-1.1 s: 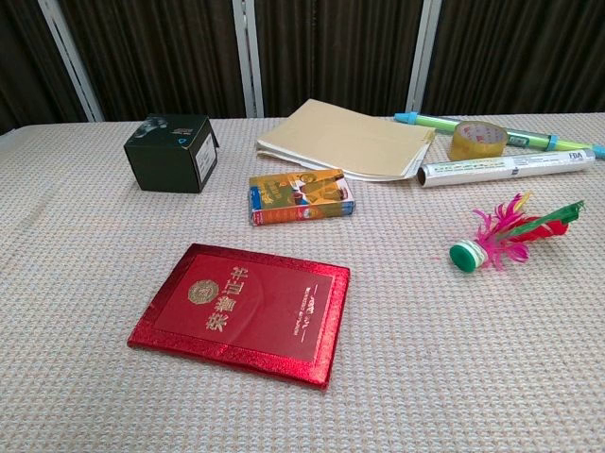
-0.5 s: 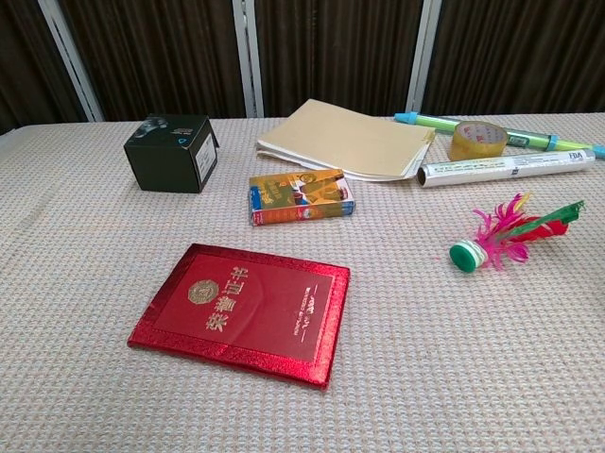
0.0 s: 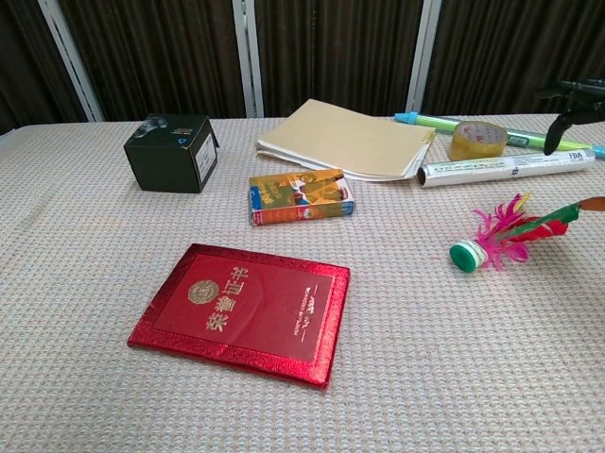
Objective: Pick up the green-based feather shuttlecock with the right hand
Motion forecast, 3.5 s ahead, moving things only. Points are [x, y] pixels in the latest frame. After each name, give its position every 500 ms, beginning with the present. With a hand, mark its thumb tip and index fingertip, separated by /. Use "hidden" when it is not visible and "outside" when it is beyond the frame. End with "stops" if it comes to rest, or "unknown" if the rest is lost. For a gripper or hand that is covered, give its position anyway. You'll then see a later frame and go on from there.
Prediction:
green-based feather shuttlecock: [509, 235] [509, 235] [510, 235] [515, 236] [514, 231] [516, 242] [501, 260] [504, 257]
right robot hand: [580, 204]/[548, 152] [576, 221]/[541, 174] [572, 239]/[545, 203] [580, 231]/[571, 214] [580, 223]/[582, 206] [578, 239]/[573, 216] [564, 291]/[506, 227] [602, 318]/[484, 169]

